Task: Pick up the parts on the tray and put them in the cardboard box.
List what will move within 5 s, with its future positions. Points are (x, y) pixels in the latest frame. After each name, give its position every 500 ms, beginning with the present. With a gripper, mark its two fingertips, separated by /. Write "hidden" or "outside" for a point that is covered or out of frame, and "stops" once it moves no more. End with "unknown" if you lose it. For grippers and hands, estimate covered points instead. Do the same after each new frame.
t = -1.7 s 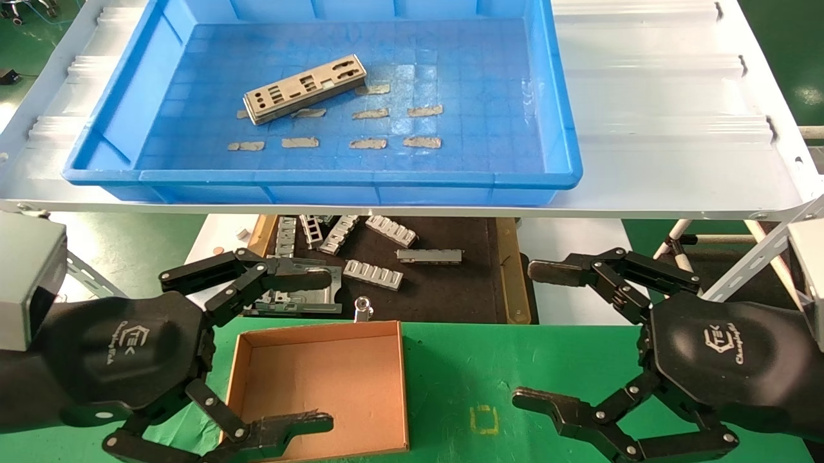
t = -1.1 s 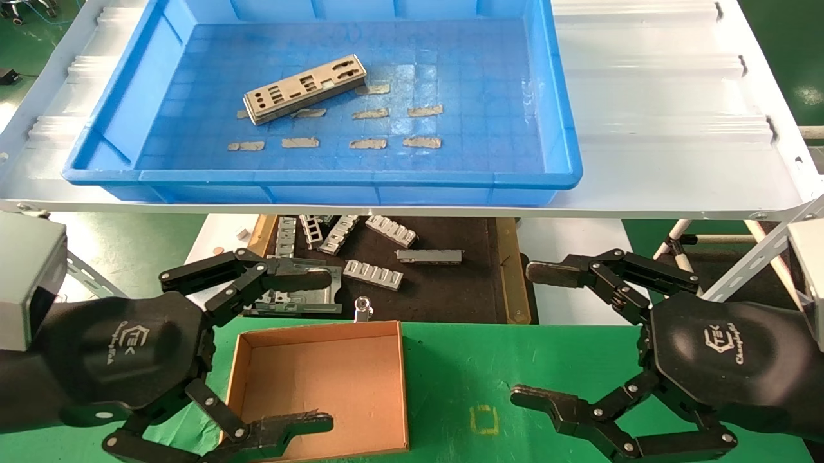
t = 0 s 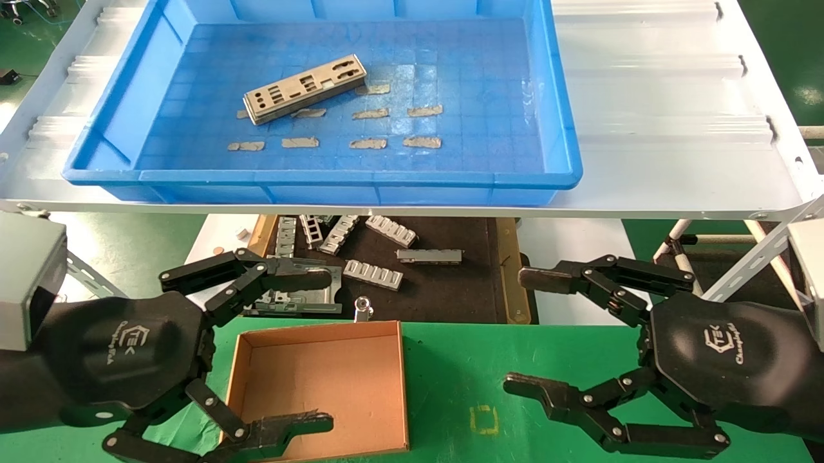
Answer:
metal I/O shield plate: (305, 87) (305, 87) (305, 87) (305, 87) (305, 87) (305, 87) (305, 87) (310, 87) (311, 69) (310, 123) (313, 233)
robot's left gripper: (327, 401)/(328, 289) (341, 284)/(325, 200) (350, 104)/(316, 59) (330, 70)/(293, 37) (328, 89)/(294, 53) (325, 102)/(293, 65) (324, 100)/(294, 66) (323, 94)/(304, 72) (320, 76)/(308, 62) (330, 85)/(323, 62) (309, 218)/(308, 189)
robot's right gripper: (538, 410)/(549, 294) (527, 381)/(534, 312) (523, 353)/(526, 333) (524, 346)/(524, 340) stops

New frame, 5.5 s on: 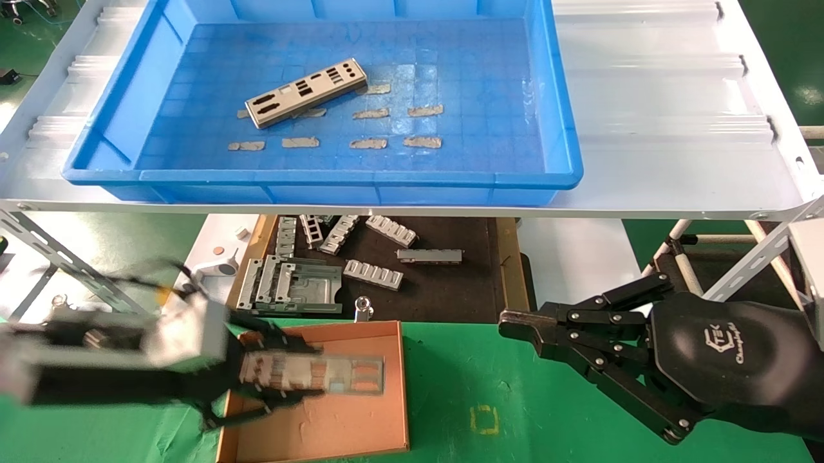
metal I/O shield plate: (312, 374) (326, 389) stops
robot's left gripper: (317, 360)/(317, 336) (330, 388)/(329, 366) (329, 385)/(327, 362) (331, 386)/(329, 346) (343, 388)/(337, 326) (351, 384)/(343, 309) (349, 384)/(342, 297) (333, 397)/(331, 290) (324, 406)/(326, 290) stops
robot's right gripper: (524, 346)/(524, 340) (524, 346)/(524, 340) (524, 346)/(524, 340) (524, 346)/(524, 340) (523, 350)/(525, 336) (525, 369)/(530, 320) (534, 402)/(544, 298) (543, 418)/(554, 289) stops

